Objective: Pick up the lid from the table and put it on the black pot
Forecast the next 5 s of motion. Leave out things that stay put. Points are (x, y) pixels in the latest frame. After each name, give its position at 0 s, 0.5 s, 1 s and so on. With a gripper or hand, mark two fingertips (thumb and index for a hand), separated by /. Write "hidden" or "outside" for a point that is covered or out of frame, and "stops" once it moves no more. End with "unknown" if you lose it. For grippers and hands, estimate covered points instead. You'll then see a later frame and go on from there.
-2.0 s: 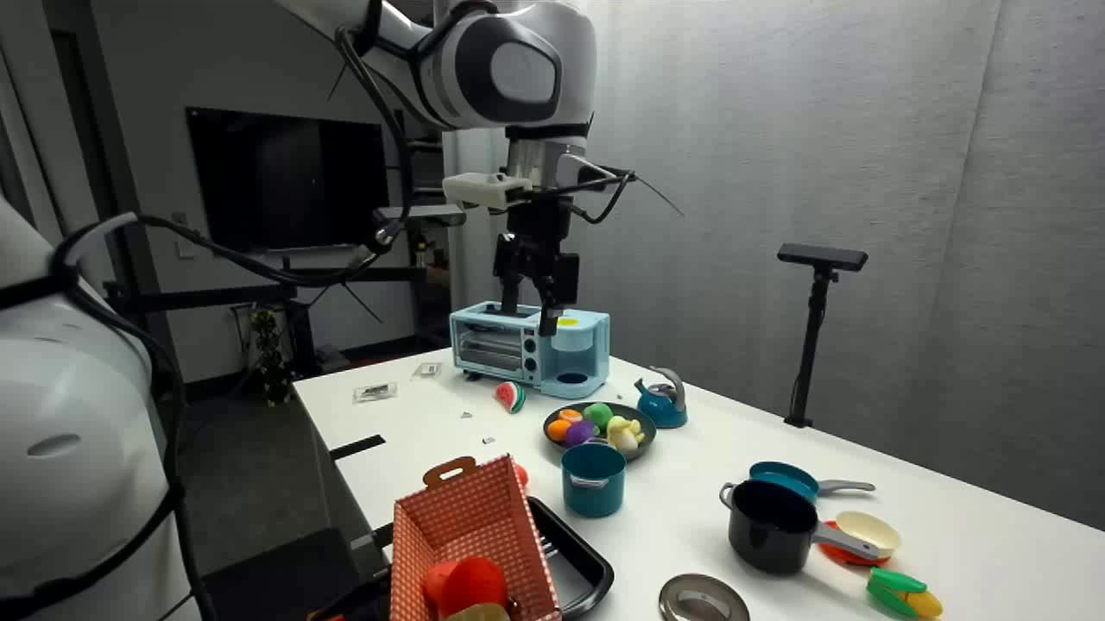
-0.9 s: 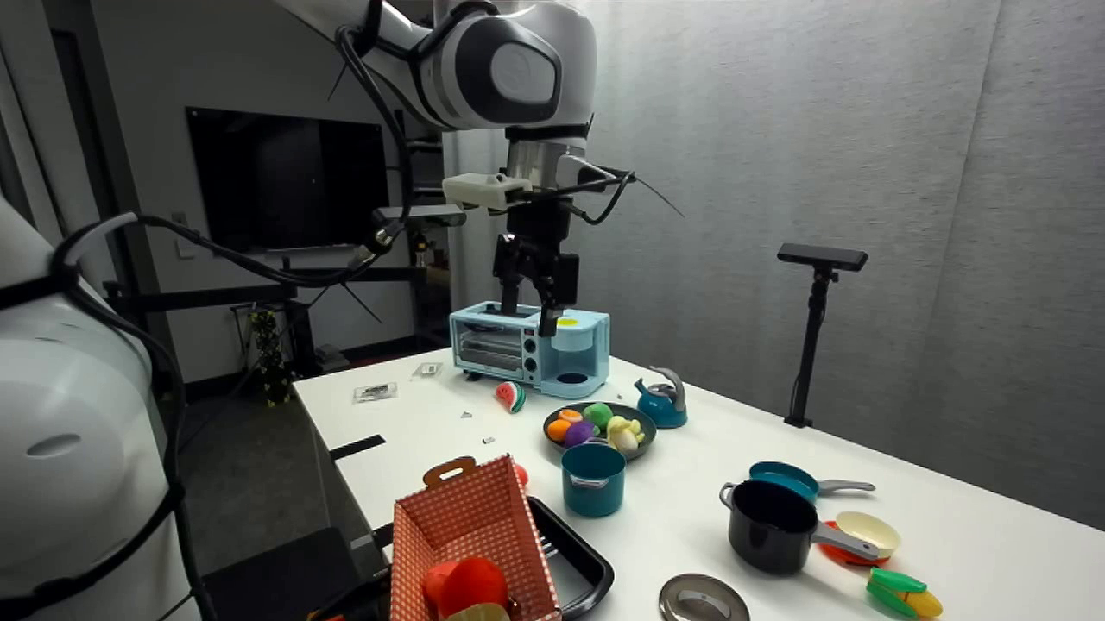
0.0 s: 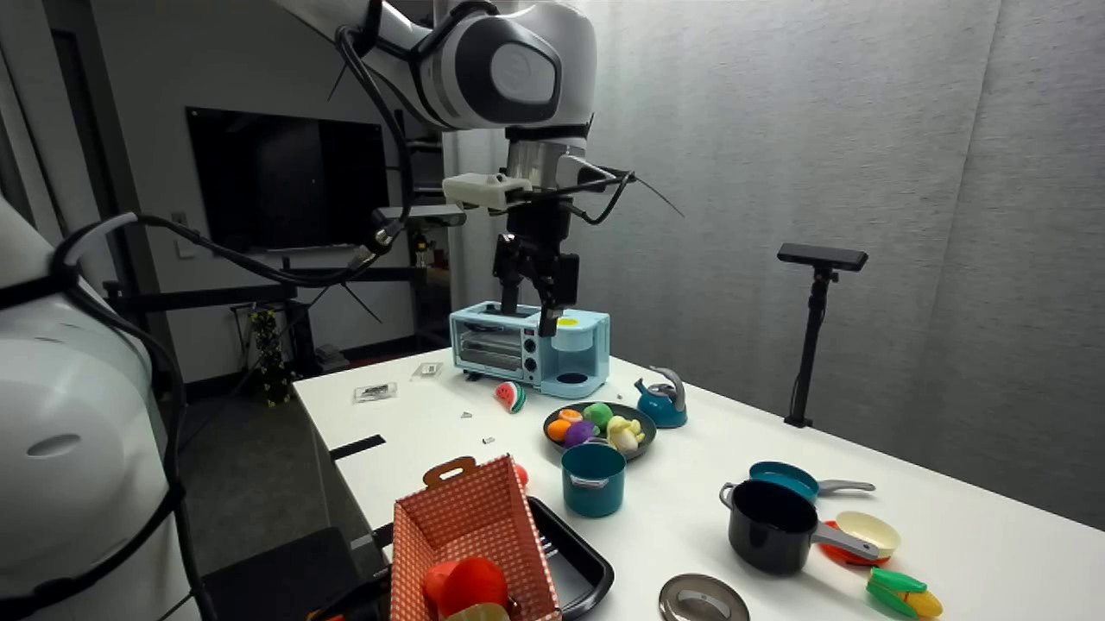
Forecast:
human hand on the left: outside outside outside (157, 366)/(169, 371) (168, 374)/(184, 383) (168, 381)/(184, 388) outside outside outside (173, 336)/(200, 331) (170, 378)/(200, 384)
gripper: (547, 335)/(512, 315) (547, 336)/(511, 315) (546, 338)/(511, 318) (547, 337)/(517, 317) (641, 386)/(605, 365) (706, 455)/(666, 423) (666, 459)/(638, 430) (668, 462)/(650, 431) (677, 462)/(670, 430) (681, 462)/(673, 430) (692, 449)/(691, 417)

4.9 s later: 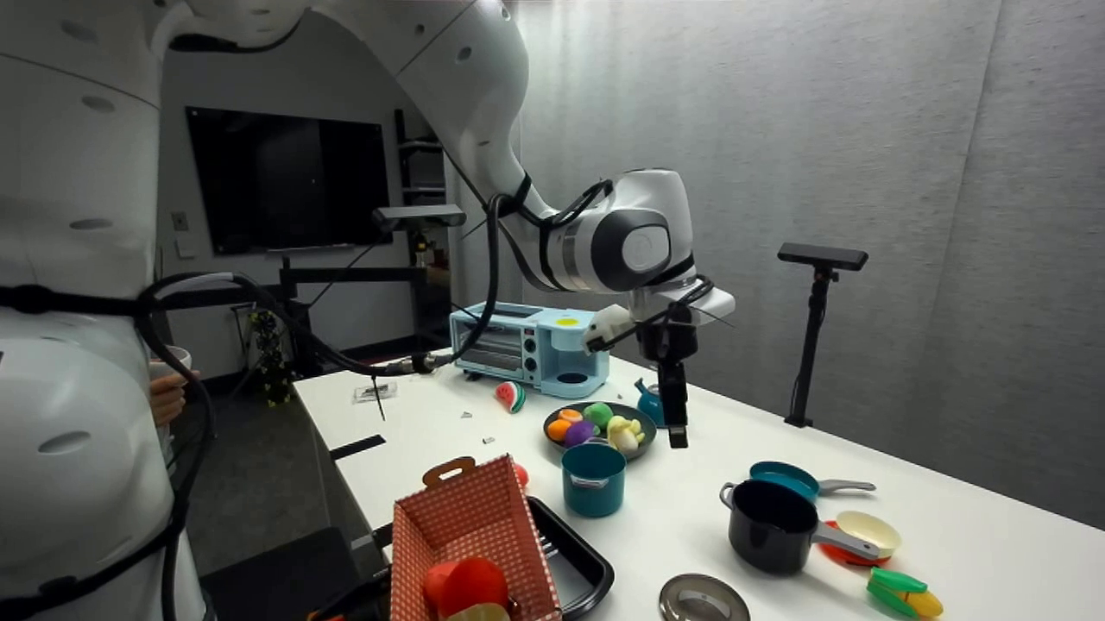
human hand on the left: (171, 369)/(199, 374) (170, 400)/(202, 410) (176, 419)/(205, 427) (173, 416)/(199, 424) (162, 395)/(187, 405) outside (161, 406)/(187, 411) (169, 396)/(198, 398) outside outside outside
gripper: (679, 446)/(676, 415) (708, 474)/(710, 440) (692, 516)/(697, 481) (704, 547)/(709, 510) (725, 550)/(724, 511) (722, 552)/(722, 513) (704, 559)/(702, 521) (701, 563)/(691, 524) (730, 605)/(713, 560) outside/(713, 574) outside

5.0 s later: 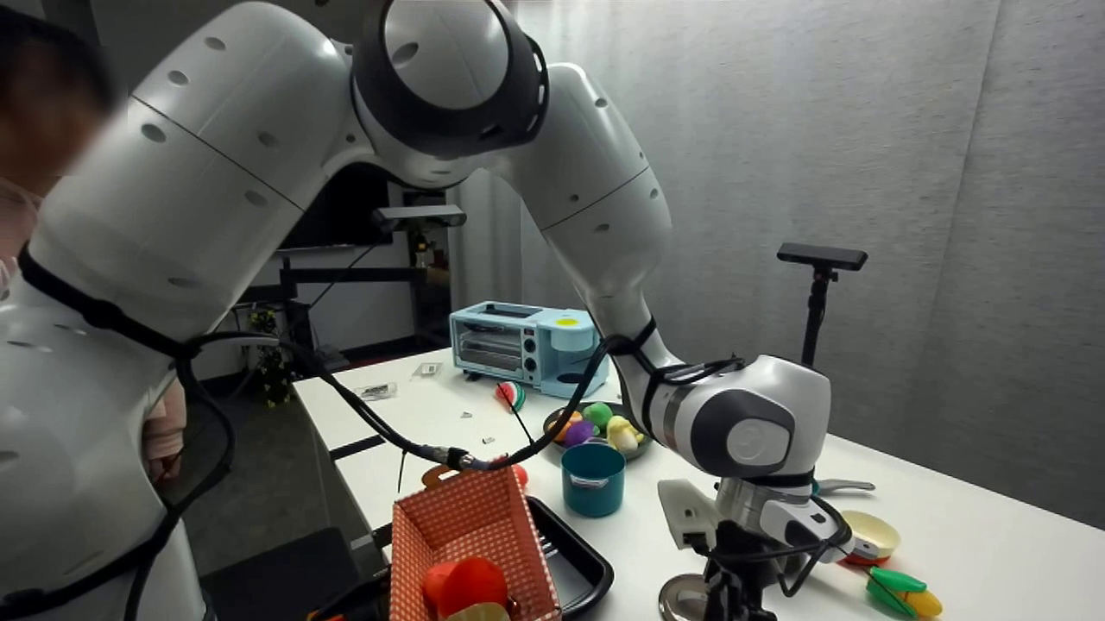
round glass pot lid: (704, 604) (707, 604) (712, 604) (721, 606) (727, 607) (732, 609) (737, 613) stops
human hand on the left: outside outside outside outside outside outside outside (52, 169)/(100, 174) (41, 143)/(92, 147) (41, 156)/(101, 161) (34, 140)/(88, 147)
human hand on the right: (154, 476)/(166, 480) (161, 474)/(173, 478) (166, 473)/(178, 477) (176, 469)/(187, 473) (182, 469)/(193, 472) stops

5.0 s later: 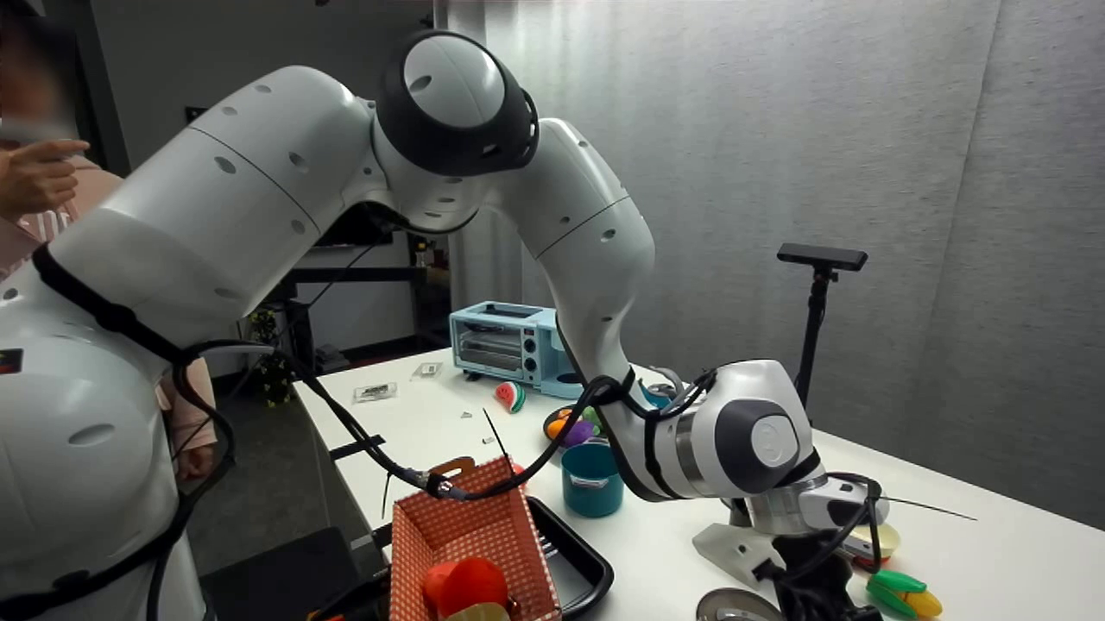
human hand on the left: (34, 140)/(88, 147) (15, 110)/(61, 117) (14, 133)/(50, 141) outside outside outside outside outside outside outside outside
gripper: outside outside outside (859, 528)/(804, 501) (806, 461)/(761, 444) (741, 529)/(708, 501) (757, 573)/(725, 539) outside/(745, 582) outside/(742, 599) outside/(745, 600) outside/(739, 607)

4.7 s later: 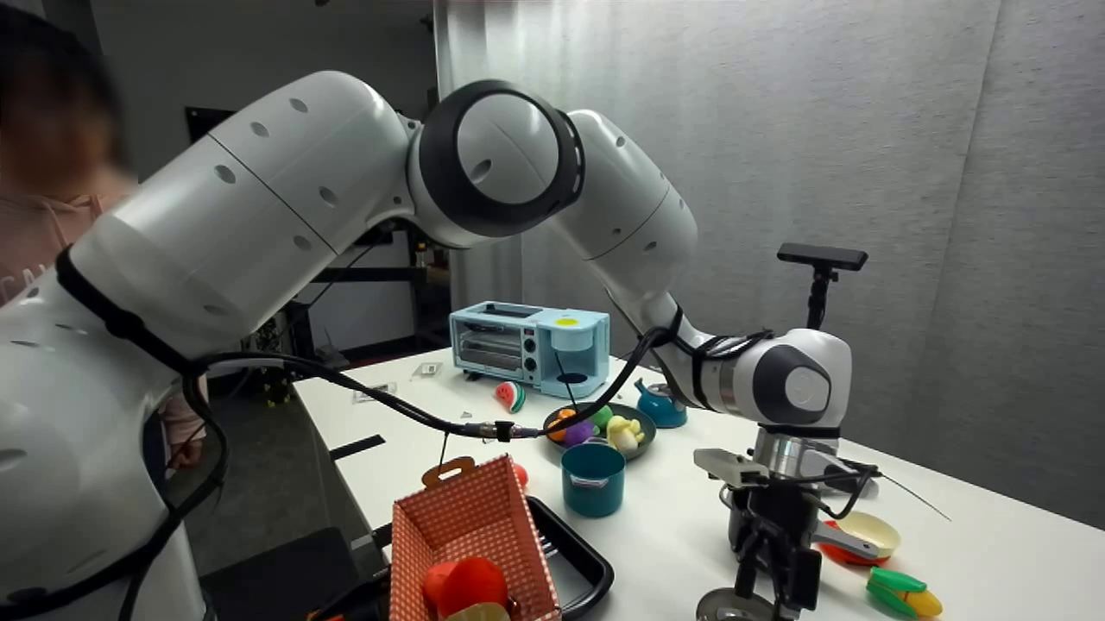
round glass pot lid: (742, 618) (742, 618) (741, 619) (742, 619) (746, 619) (773, 619) (793, 619) (824, 608) (820, 547) (791, 480) (753, 502)
human hand on the left: outside outside outside outside outside (69, 238)/(104, 257) (34, 212)/(91, 229) (6, 182)/(25, 206) outside outside (211, 273)/(227, 268)
gripper: outside/(743, 601) outside/(733, 610) outside outside outside outside outside outside (873, 540)/(863, 537) (795, 477)/(785, 476) (761, 500)/(751, 499)

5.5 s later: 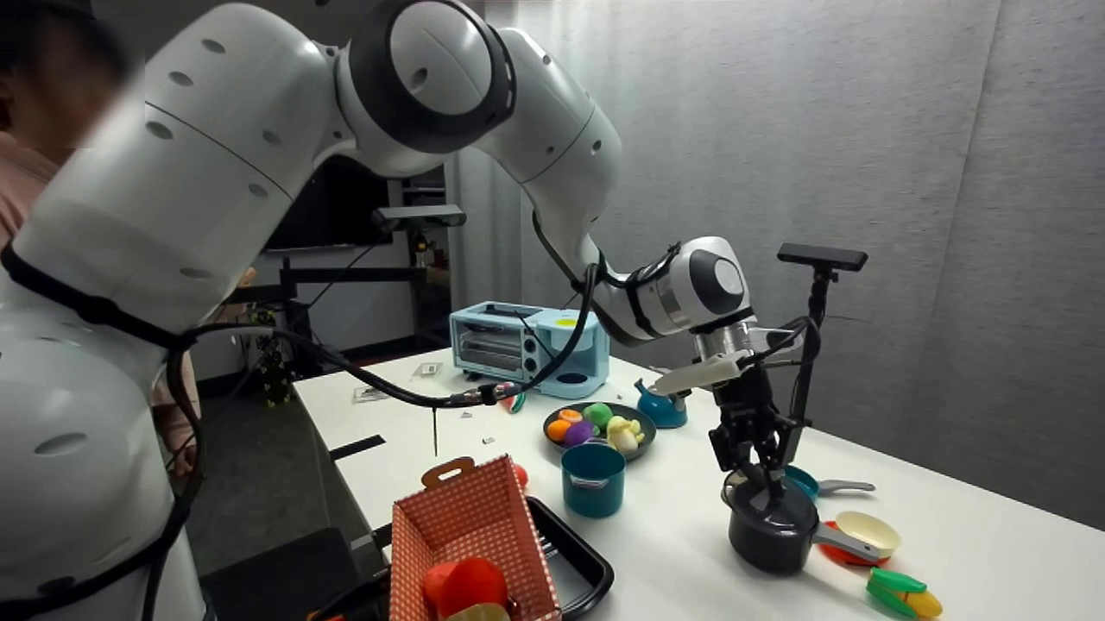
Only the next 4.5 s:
round glass pot lid: (770, 500) (778, 505) (786, 509) stops
human hand on the left: (237, 273)/(256, 273) (247, 294)/(265, 295) (256, 312)/(273, 314) outside outside outside outside outside outside outside
gripper: (777, 499)/(767, 498) (790, 500)/(780, 500) (797, 507)/(786, 508) (808, 505)/(786, 507) (824, 492)/(769, 497) (834, 487)/(774, 494) (855, 457)/(791, 467) (898, 447)/(821, 461) (899, 510)/(808, 512) (861, 541)/(763, 528)

